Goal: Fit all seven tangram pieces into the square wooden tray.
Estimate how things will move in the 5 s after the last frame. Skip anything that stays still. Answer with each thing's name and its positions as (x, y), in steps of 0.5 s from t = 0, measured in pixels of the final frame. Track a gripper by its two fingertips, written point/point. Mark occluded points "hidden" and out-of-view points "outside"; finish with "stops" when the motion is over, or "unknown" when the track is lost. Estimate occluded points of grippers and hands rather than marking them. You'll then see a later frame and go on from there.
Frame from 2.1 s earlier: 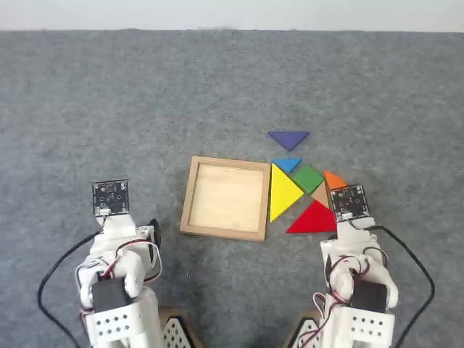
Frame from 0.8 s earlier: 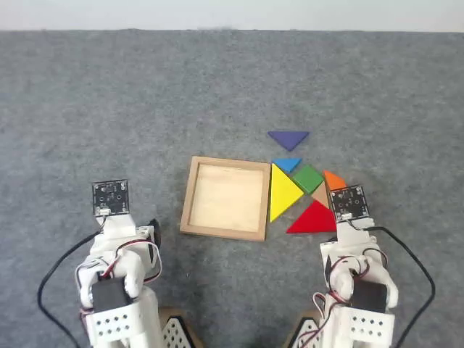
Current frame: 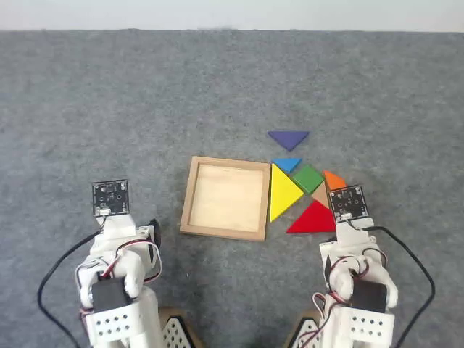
large red triangle: (316, 220) (316, 220) (316, 220) (316, 220) (316, 220) (316, 220) (317, 221) (320, 222) (365, 213) (395, 204) (396, 203)
right gripper: (335, 243)/(342, 241) (335, 243)/(342, 241) (348, 235)/(355, 233) (330, 218)/(341, 211) (301, 211)/(321, 200) (300, 216)/(335, 212) (301, 215)/(339, 222) (305, 215)/(338, 227) (352, 204)/(381, 221) (383, 193)/(411, 214) (384, 188)/(412, 212)

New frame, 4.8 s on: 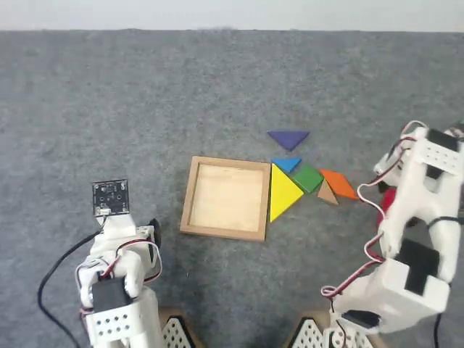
large red triangle: (396, 203) (397, 202) (397, 202) (397, 202) (397, 202) (395, 196) (392, 190) (310, 171) (231, 178) (216, 193) (229, 190)
right gripper: (384, 189)/(412, 212) (384, 187)/(411, 212) (382, 188)/(412, 211) (382, 188)/(412, 210) (383, 187)/(412, 210) (379, 181)/(409, 204) (374, 175)/(406, 196) (291, 163)/(326, 165) (211, 178)/(245, 174) (196, 196)/(231, 191) (208, 191)/(243, 190)

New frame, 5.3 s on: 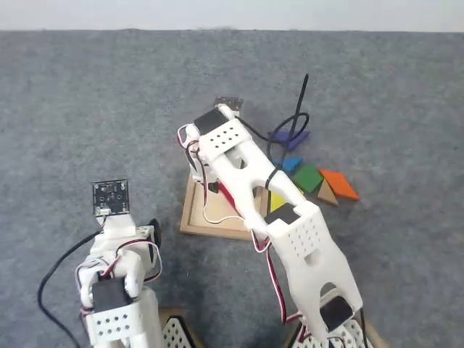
large red triangle: (236, 189) (242, 193) (247, 197) stops
large yellow triangle: (283, 192) (283, 192) (283, 192) (283, 192) (283, 192) (285, 192) (289, 192) stops
green square: (308, 178) (308, 178) (308, 178) hidden hidden hidden hidden hidden hidden hidden (316, 164)
right gripper: (215, 189)/(251, 190) (217, 189)/(253, 188) (219, 189)/(256, 186) (248, 194)/(283, 184) (264, 200)/(299, 189) (272, 199)/(307, 190) (277, 195)/(308, 186) (280, 194)/(307, 183) (281, 195)/(306, 178) (280, 197)/(305, 177) (276, 202)/(303, 180)

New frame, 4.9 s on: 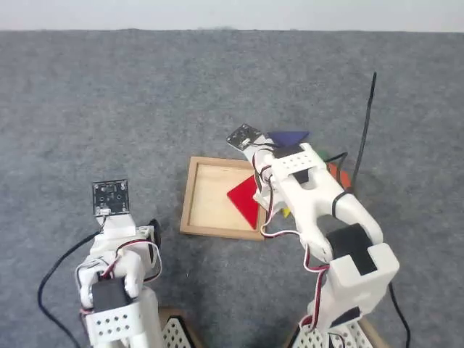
large yellow triangle: (289, 189) (289, 192) (290, 193) (291, 204) (292, 211) (292, 211) (292, 210) (292, 209) (291, 207) (290, 203) (289, 199)
right gripper: (276, 202)/(302, 179) (276, 201)/(305, 181) (276, 201)/(306, 182) (278, 208)/(308, 190) (280, 212)/(310, 192) (281, 217)/(310, 196) (281, 217)/(310, 197) (280, 216)/(310, 196) (280, 215)/(310, 194) (280, 212)/(309, 190) (281, 210)/(307, 186)

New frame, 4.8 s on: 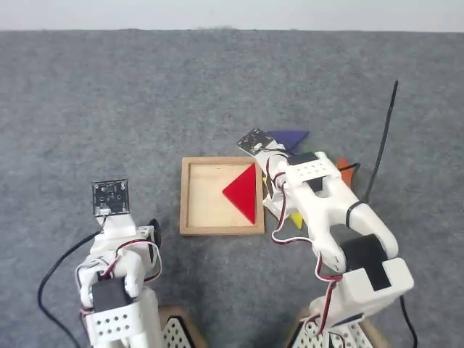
large yellow triangle: (289, 199) (289, 199) (289, 199) (289, 199) (289, 201) (289, 203) (289, 204) (289, 205) (289, 206) (288, 208) (286, 213)
right gripper: (281, 210)/(307, 186) (281, 210)/(307, 186) (281, 210)/(305, 185) (280, 209)/(303, 185) (280, 209)/(302, 186) (279, 209)/(301, 187) (280, 212)/(302, 190) (281, 216)/(304, 193) (284, 215)/(307, 193) (279, 216)/(302, 195) (276, 219)/(298, 199)

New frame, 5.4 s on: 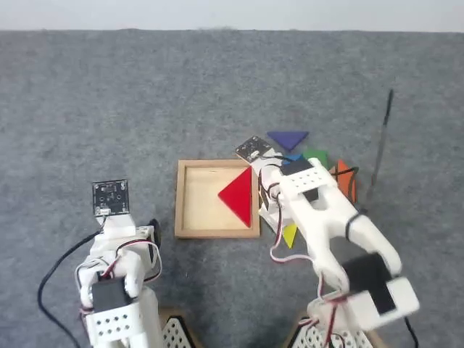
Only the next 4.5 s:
large yellow triangle: (284, 216) (262, 206) (240, 195) (223, 199) (217, 209) (216, 209) (216, 208) (217, 207) (216, 211) (219, 219)
right gripper: (273, 220)/(296, 202) (251, 211)/(274, 192) (229, 201)/(252, 183) (214, 208)/(232, 184) (215, 222)/(221, 191) (218, 222)/(218, 190) (220, 210)/(227, 181) (217, 197)/(233, 176) (211, 201)/(226, 185) (214, 212)/(228, 197)

